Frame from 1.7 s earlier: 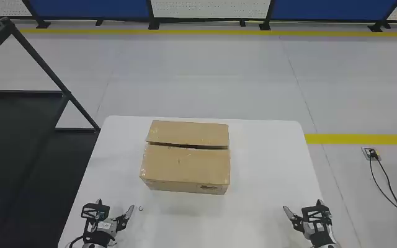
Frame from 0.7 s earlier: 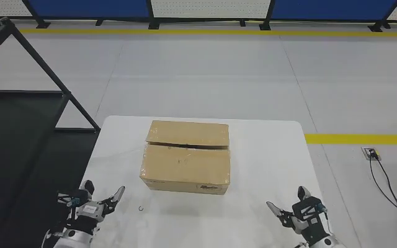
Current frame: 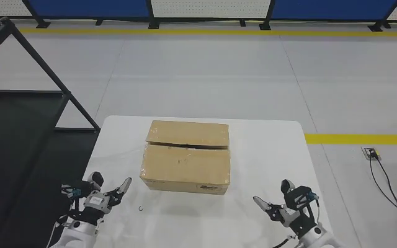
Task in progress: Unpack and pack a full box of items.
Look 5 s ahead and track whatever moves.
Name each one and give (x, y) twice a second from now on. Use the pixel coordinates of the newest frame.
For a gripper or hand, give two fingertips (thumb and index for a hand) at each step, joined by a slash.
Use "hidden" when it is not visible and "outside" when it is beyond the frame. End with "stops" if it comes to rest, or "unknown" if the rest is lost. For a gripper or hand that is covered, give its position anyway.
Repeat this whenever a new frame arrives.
brown cardboard box: (186, 158) (186, 158) (186, 158) (186, 158) (186, 158) (186, 158) (186, 158) (186, 159) (187, 163) (188, 168) (189, 170)
robot's left gripper: (95, 174)/(132, 180) (96, 160)/(124, 158) (104, 155)/(126, 151) (114, 154)/(125, 148) (112, 157)/(123, 148) (124, 163)/(138, 155) (131, 166)/(146, 161) (137, 170)/(153, 168) (141, 174)/(156, 176) (142, 182)/(158, 187) (136, 180)/(150, 186)
robot's right gripper: (252, 200)/(285, 181) (239, 178)/(258, 165) (231, 181)/(243, 167) (233, 159)/(237, 154) (231, 154)/(235, 152) (232, 153)/(237, 154) (226, 167)/(231, 164) (225, 175)/(228, 169) (225, 183)/(227, 174) (229, 193)/(230, 181) (238, 188)/(239, 178)

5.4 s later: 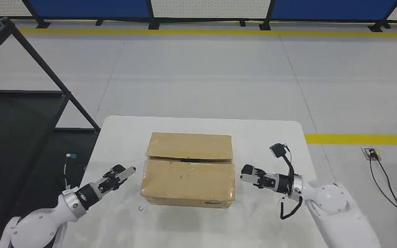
robot's left gripper: (124, 170)/(134, 169) (129, 168)/(134, 163) (130, 165)/(131, 160) (145, 182)/(139, 186) (149, 200)/(144, 209) (150, 199)/(147, 205) (150, 200)/(147, 205) (150, 200)/(147, 205) (150, 200)/(147, 205) (150, 200)/(147, 205) (153, 205)/(152, 213)
robot's right gripper: (242, 177)/(243, 171) (239, 172)/(236, 165) (242, 184)/(228, 174) (235, 235)/(222, 210) (234, 232)/(224, 212) (244, 216)/(227, 202) (228, 167)/(220, 175) (219, 153)/(218, 165) (231, 127)/(221, 138) (227, 132)/(218, 141) (211, 109)/(213, 125)

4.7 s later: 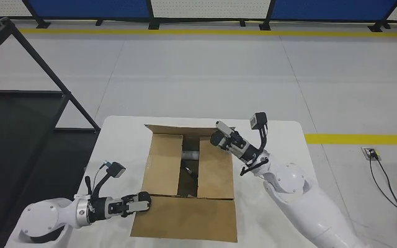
robot's left gripper: (150, 200)/(147, 205) (153, 207)/(154, 216) (153, 208)/(156, 216) (154, 209)/(158, 218) (153, 208)/(156, 217) (154, 207)/(158, 213) (155, 205)/(153, 209) (126, 180)/(116, 179) (134, 183)/(135, 174) (143, 185)/(146, 178) (131, 180)/(130, 172)
robot's right gripper: (218, 122)/(214, 135) (213, 105)/(214, 122) (212, 105)/(213, 124) (219, 96)/(219, 118) (210, 99)/(217, 121) (207, 101)/(216, 123) (209, 95)/(215, 119) (192, 112)/(198, 129) (184, 131)/(195, 144) (176, 139)/(191, 151) (166, 140)/(180, 151)

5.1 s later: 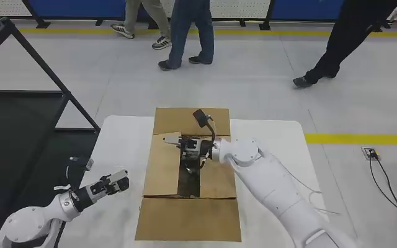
hand on the left: outside outside (104, 3)/(107, 9) outside (20, 5)/(24, 10) outside outside outside outside outside outside
hand on the right: outside (331, 25)/(330, 32) (273, 18)/(274, 24) (238, 21)/(239, 26) (187, 18)/(188, 23) (163, 14)/(165, 19) (129, 16)/(132, 22) (75, 14)/(79, 19) (65, 13)/(71, 20) (40, 15)/(45, 21) (11, 22)/(16, 28)
robot's left gripper: (127, 179)/(125, 171) (117, 177)/(113, 169) (117, 171)/(112, 162) (86, 172)/(70, 164) (74, 178)/(47, 173) (75, 177)/(48, 171) (83, 186)/(41, 183) (106, 184)/(85, 177) (111, 183)/(97, 173) (118, 183)/(110, 171) (119, 182)/(112, 170)
robot's right gripper: (164, 138)/(177, 150) (155, 136)/(165, 147) (146, 135)/(159, 147) (130, 131)/(145, 144) (119, 137)/(139, 148) (113, 139)/(133, 151) (110, 139)/(132, 153) (110, 138)/(131, 151) (125, 123)/(140, 132) (133, 131)/(144, 135) (139, 140)/(148, 140)

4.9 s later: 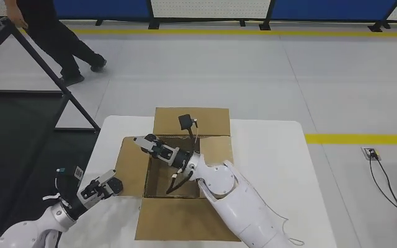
robot's left gripper: (120, 183)/(113, 170) (120, 178)/(113, 166) (116, 163)/(108, 159) (127, 156)/(126, 157) (115, 165)/(122, 155) (117, 174)/(122, 162) (116, 183)/(118, 172) (108, 185)/(105, 177) (106, 174)/(101, 171) (141, 167)/(149, 160) (172, 166)/(191, 159)
robot's right gripper: (136, 140)/(145, 140) (165, 150)/(173, 147) (191, 163)/(194, 159) (203, 173)/(202, 166) (213, 179)/(207, 172) (206, 173)/(202, 166) (201, 170)/(198, 164) (188, 162)/(189, 157) (189, 166)/(191, 160) (222, 191)/(218, 175) (239, 227)/(233, 201)

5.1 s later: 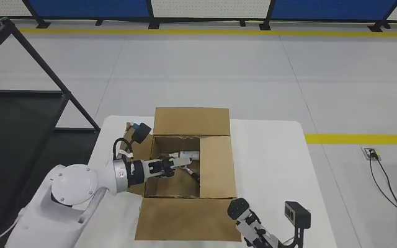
robot's left gripper: (172, 166)/(191, 159) (183, 165)/(202, 156) (195, 164)/(214, 152) (201, 157)/(218, 146) (207, 148)/(224, 138) (204, 153)/(224, 146) (197, 164)/(213, 156) (206, 157)/(221, 151) (219, 148)/(234, 144) (239, 147)/(259, 143) (235, 142)/(254, 138)
robot's right gripper: (239, 227)/(233, 201) (230, 244)/(227, 209) (233, 247)/(228, 211) outside/(226, 212) (216, 243)/(219, 207) (202, 244)/(214, 208) (198, 243)/(210, 206) (203, 247)/(214, 209) (202, 247)/(215, 209) (191, 216)/(217, 192) (222, 186)/(242, 178)

